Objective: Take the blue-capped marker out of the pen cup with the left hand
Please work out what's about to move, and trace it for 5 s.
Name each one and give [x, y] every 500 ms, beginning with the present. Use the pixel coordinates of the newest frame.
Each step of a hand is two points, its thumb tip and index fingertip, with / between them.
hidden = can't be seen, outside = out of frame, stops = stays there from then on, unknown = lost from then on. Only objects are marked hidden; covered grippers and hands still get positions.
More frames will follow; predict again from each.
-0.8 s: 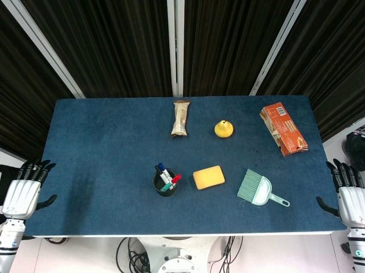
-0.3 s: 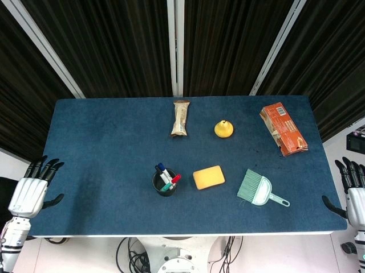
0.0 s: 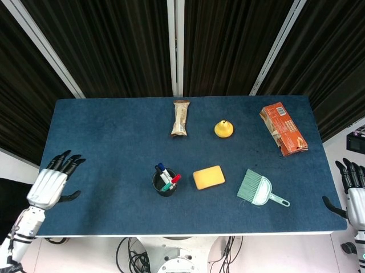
blue-capped marker: [167, 173] [167, 173] [167, 173] [167, 173] [167, 173] [167, 173] [167, 174] [167, 175] [159, 160] [141, 143] [131, 155]
left robot hand: [80, 192]/[86, 159] [124, 179]/[136, 152] [144, 177]/[155, 156] [160, 175]/[169, 159] [160, 171]/[165, 161] [159, 169]/[163, 163] [160, 171]/[163, 165] [160, 171]/[163, 165] [153, 159]/[156, 152] [137, 143]/[140, 137] [124, 146]/[130, 128]
right robot hand: [323, 197]/[336, 162] [327, 196]/[342, 160] [329, 197]/[343, 161] [330, 197]/[345, 162] [330, 198]/[343, 163] [329, 199]/[341, 164] stops

